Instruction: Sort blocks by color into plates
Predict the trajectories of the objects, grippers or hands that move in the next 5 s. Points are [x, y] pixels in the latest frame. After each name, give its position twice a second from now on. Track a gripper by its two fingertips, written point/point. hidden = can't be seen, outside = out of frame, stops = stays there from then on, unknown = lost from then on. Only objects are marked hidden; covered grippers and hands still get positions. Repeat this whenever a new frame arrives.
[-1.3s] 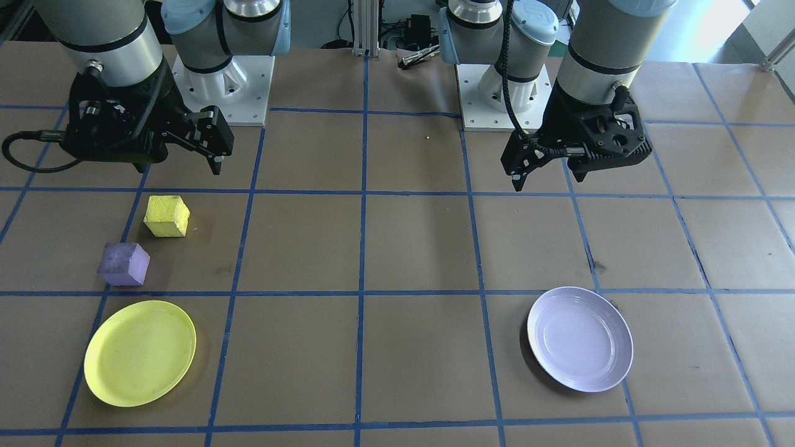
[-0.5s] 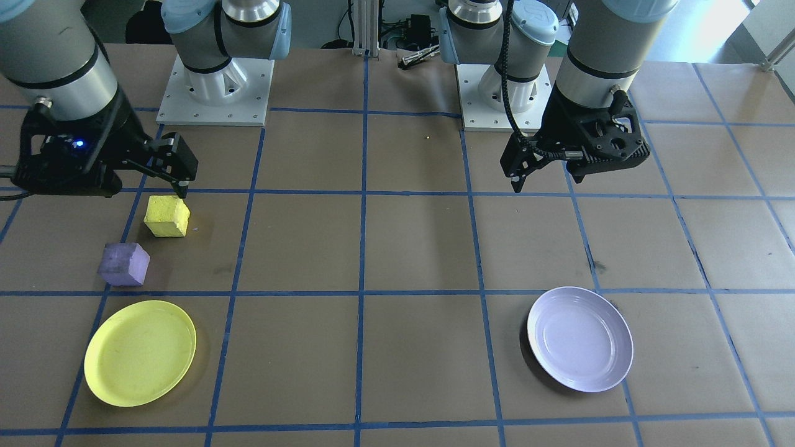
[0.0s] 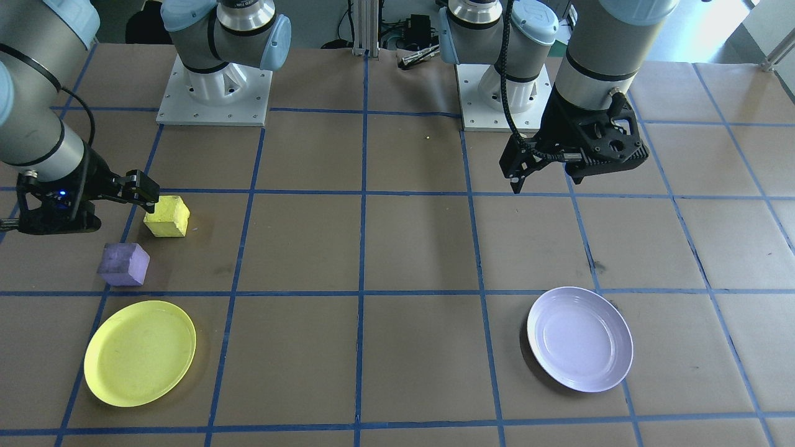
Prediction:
yellow block: [166, 216] [158, 217] [149, 218] [142, 223] [142, 272] [143, 322] [143, 351] stops
purple block: [124, 263] [124, 263] [124, 263] [124, 263] [124, 263] [124, 263] [124, 263] [124, 263] [124, 263] [171, 261] [219, 259]
left gripper: [152, 212]/[92, 219] [154, 217]/[102, 221] [157, 222]/[112, 224] [159, 230]/[122, 230] [160, 275]/[121, 277] [160, 321]/[121, 324] [158, 334]/[118, 337] [153, 299]/[111, 302] [148, 265]/[105, 268] [193, 260]/[151, 263] [240, 255]/[199, 258]

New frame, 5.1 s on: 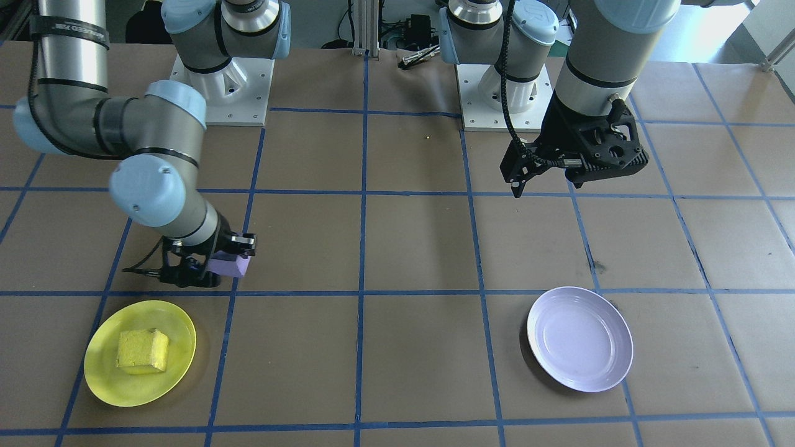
purple block: [229, 258] [299, 252] [369, 245] [399, 243] [400, 243] [400, 243] [400, 243] [400, 243] [400, 243] [409, 239] [423, 233]
left gripper: [250, 255]/[209, 257] [319, 250]/[279, 251] [388, 245]/[350, 246] [365, 233]/[319, 234] [274, 216]/[213, 218] [246, 192]/[181, 190] [227, 168]/[161, 161] [216, 154]/[149, 144] stops
right gripper: [517, 197]/[578, 187] [516, 199]/[576, 189] [515, 200]/[575, 191] [492, 199]/[551, 191] [452, 195]/[512, 191] [421, 208]/[481, 207] [392, 223]/[450, 226] [376, 234]/[430, 239] [378, 242]/[423, 246] [389, 240]/[429, 244] [404, 234]/[441, 238]

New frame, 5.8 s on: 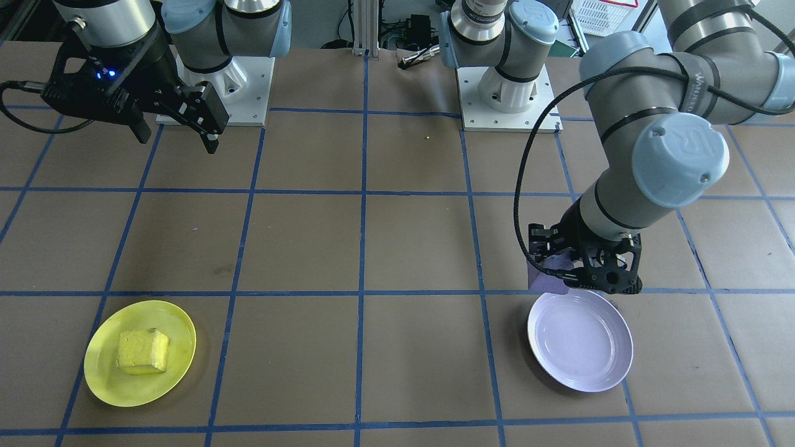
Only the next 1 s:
purple block: [550, 272] [568, 304] [586, 335]
right gripper: [534, 268]/[573, 273] [555, 291]/[601, 297] [575, 314]/[629, 321]

